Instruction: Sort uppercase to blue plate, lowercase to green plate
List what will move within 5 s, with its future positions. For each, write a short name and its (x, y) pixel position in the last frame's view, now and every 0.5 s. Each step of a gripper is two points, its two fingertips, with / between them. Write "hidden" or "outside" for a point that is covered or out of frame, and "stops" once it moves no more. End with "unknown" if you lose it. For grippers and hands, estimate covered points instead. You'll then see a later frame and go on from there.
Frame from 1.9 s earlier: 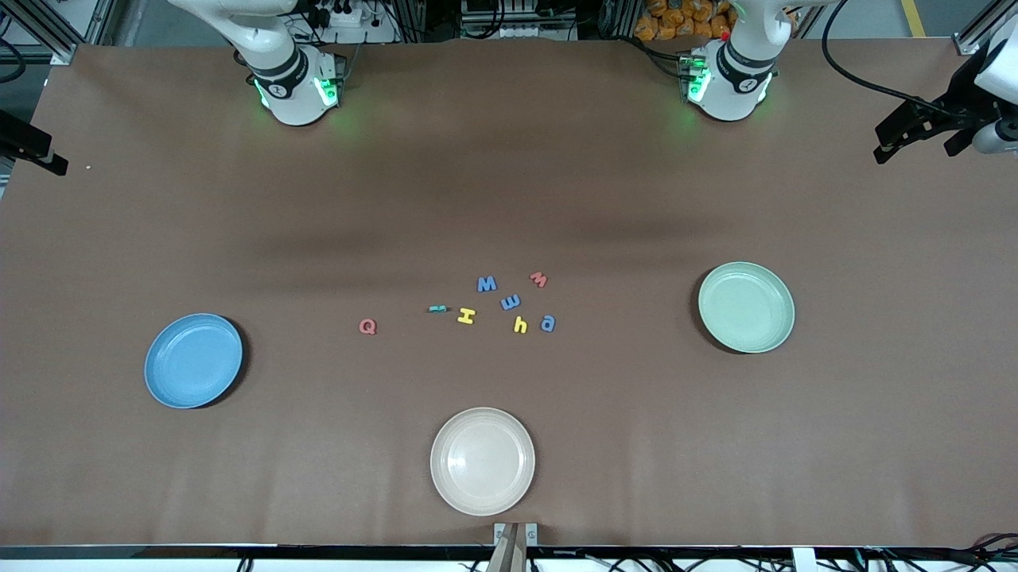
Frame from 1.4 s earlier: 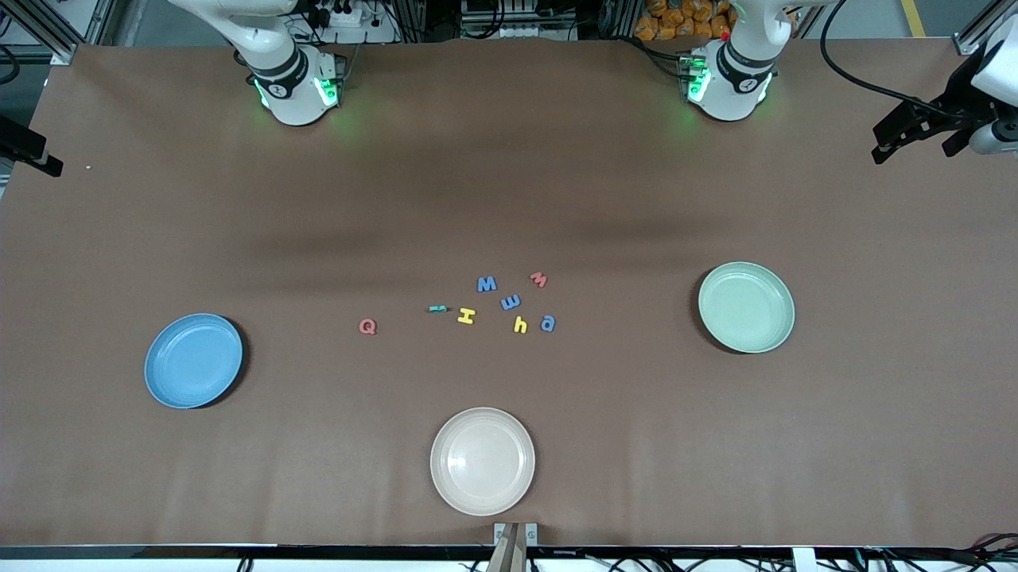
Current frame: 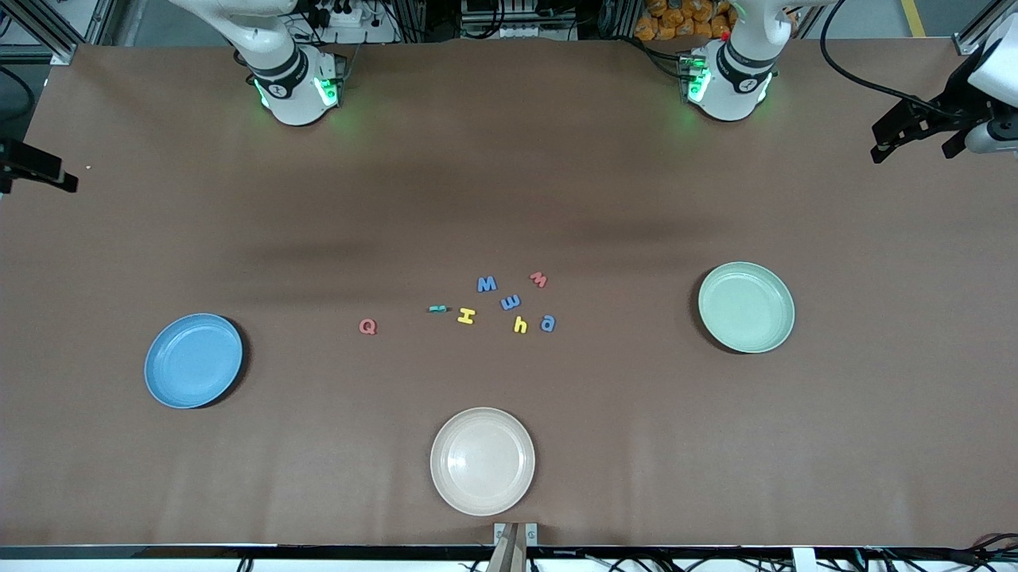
robot's left gripper: (875, 160)/(941, 154) (873, 160)/(938, 155) (862, 164)/(924, 161) (818, 205)/(874, 204) (731, 232)/(783, 225) (657, 253)/(702, 235) (605, 268)/(643, 247) (566, 275)/(600, 250) (548, 288)/(582, 264) (536, 296)/(567, 270) (527, 298)/(555, 270)
robot's right gripper: (15, 188)/(75, 187) (54, 204)/(110, 201) (112, 221)/(164, 215) (135, 233)/(186, 226) (128, 238)/(179, 232) (97, 244)/(137, 244) (108, 250)/(148, 249) (143, 269)/(191, 275) (167, 288)/(213, 295) (176, 292)/(221, 300) (177, 293)/(222, 300)

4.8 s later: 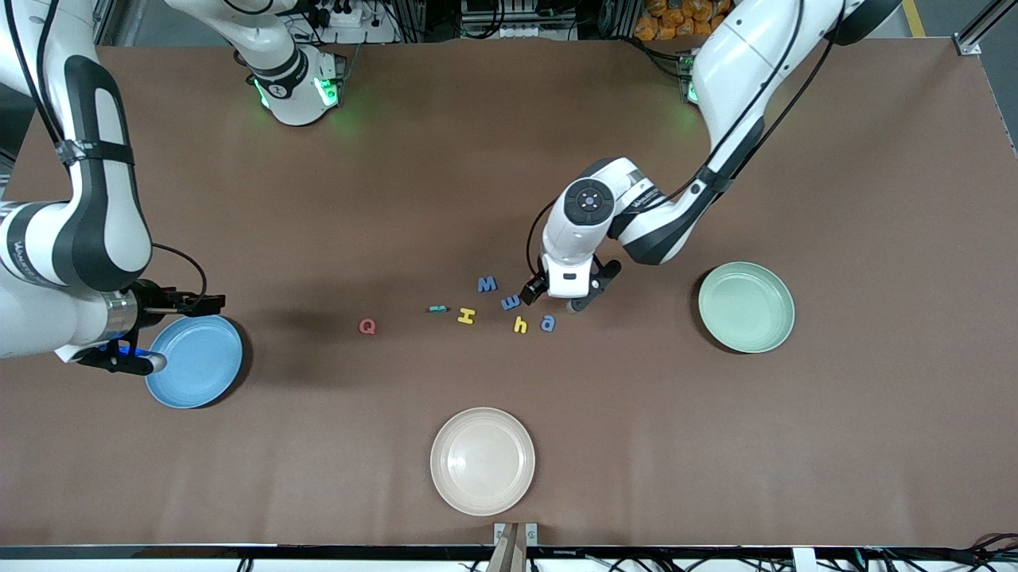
robot's left gripper: (532, 298)/(559, 270) (521, 293)/(548, 265) (523, 296)/(548, 269) (524, 292)/(543, 270) (527, 289)/(542, 272) (528, 287)/(539, 275) (530, 285)/(537, 277) (556, 293)/(565, 285) (634, 300)/(646, 294) (726, 299)/(739, 296) (735, 298)/(747, 295)
robot's right gripper: (176, 292)/(222, 300) (178, 293)/(223, 300) (178, 293)/(223, 300) (180, 293)/(225, 301) (175, 294)/(220, 302) (169, 294)/(214, 303) (163, 293)/(207, 303) (162, 293)/(206, 303) (181, 295)/(222, 305) (259, 307)/(302, 306) (324, 322)/(368, 312)

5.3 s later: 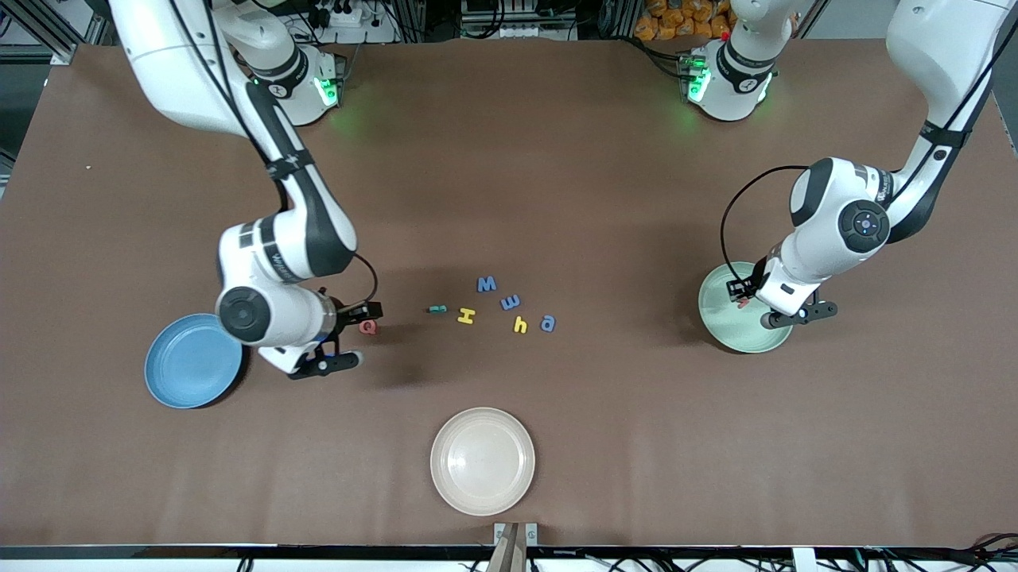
red uppercase letter Q: (367, 326) (367, 326) (367, 326) (367, 326) (367, 326) (366, 327) (348, 329) (278, 338) (208, 346) (209, 348) (224, 345)
robot's left gripper: (734, 299)/(747, 296) (731, 305)/(762, 298) (703, 312)/(741, 299) (643, 301)/(685, 291) (638, 305)/(684, 303) (611, 295)/(657, 298) (610, 308)/(656, 317) (585, 303)/(630, 315) (558, 308)/(600, 323) (539, 318)/(578, 334) (537, 317)/(576, 334)
robot's right gripper: (332, 323)/(374, 314) (342, 320)/(384, 314) (337, 326)/(379, 318) (338, 323)/(379, 315) (339, 329)/(380, 322) (343, 327)/(380, 322) (353, 327)/(368, 325) (302, 340)/(318, 337) (201, 348)/(217, 342) (185, 355)/(222, 337) (189, 355)/(231, 334)

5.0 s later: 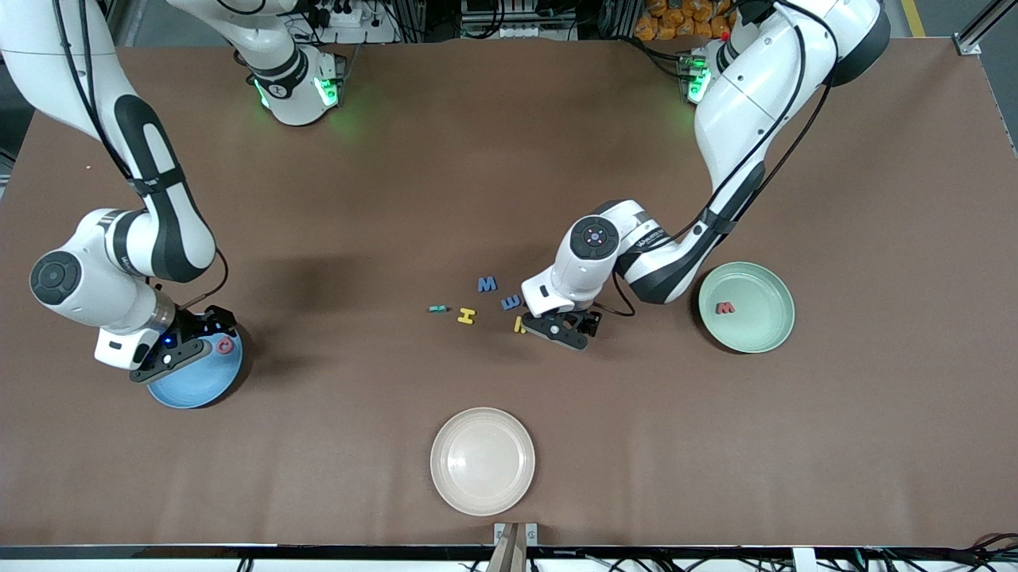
robot's left gripper: (537, 317)/(575, 334) (530, 317)/(568, 333) (537, 323)/(564, 335) (540, 326)/(562, 335) (541, 327)/(558, 334) (544, 329)/(556, 334) (557, 338)/(568, 344) (616, 354)/(629, 359) (682, 341)/(694, 347) (713, 319)/(725, 325) (749, 308)/(762, 314)
robot's right gripper: (190, 355)/(231, 334) (192, 351)/(232, 330) (194, 356)/(234, 336) (207, 353)/(249, 337) (250, 341)/(293, 332) (324, 316)/(366, 322) (374, 297)/(413, 313) (387, 301)/(419, 325) (426, 295)/(450, 326) (430, 294)/(447, 329) (426, 293)/(440, 330)

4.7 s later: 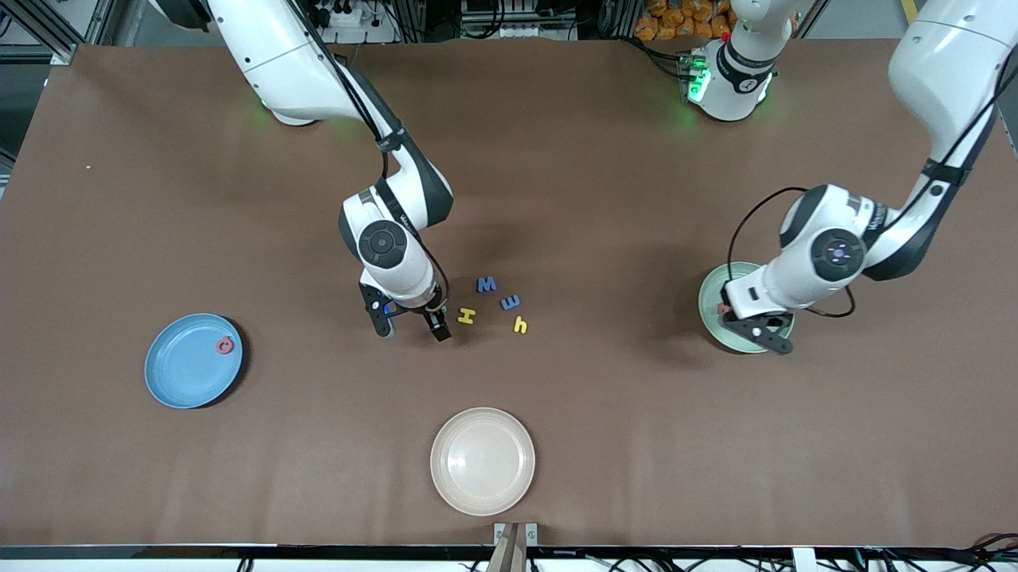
robot's left gripper: (735, 312)/(747, 318) (750, 307)/(762, 313) (749, 311)/(765, 319) (745, 315)/(765, 324) (706, 314)/(728, 320) (652, 309)/(676, 314) (602, 302)/(627, 308) (554, 282)/(576, 293) (525, 274)/(542, 291) (508, 280)/(524, 298) (504, 282)/(518, 302)
robot's right gripper: (428, 295)/(443, 331) (428, 289)/(439, 326) (434, 288)/(446, 325) (434, 297)/(442, 320) (437, 305)/(438, 309) (392, 315)/(394, 318) (309, 330)/(312, 333) (230, 333)/(234, 334) (178, 328)/(186, 326) (161, 333)/(197, 324) (158, 335)/(199, 324)

